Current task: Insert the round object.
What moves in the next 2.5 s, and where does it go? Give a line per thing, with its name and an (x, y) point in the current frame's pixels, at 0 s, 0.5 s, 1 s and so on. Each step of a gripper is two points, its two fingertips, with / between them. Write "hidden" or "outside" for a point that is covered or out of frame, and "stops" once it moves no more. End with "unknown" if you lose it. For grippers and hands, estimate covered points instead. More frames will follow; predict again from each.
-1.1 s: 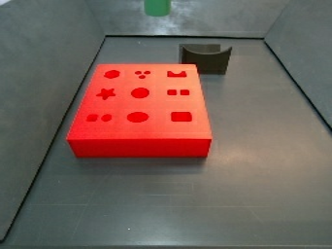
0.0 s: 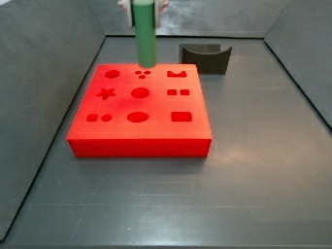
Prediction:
green cylinder: (145, 33) (141, 47) (137, 61) (137, 70) (142, 80) (144, 87)
robot gripper: (132, 27)/(157, 27) (129, 42)/(153, 42) (126, 56)/(148, 57) (126, 65)/(148, 67) (132, 75)/(153, 77) (134, 83)/(154, 85)

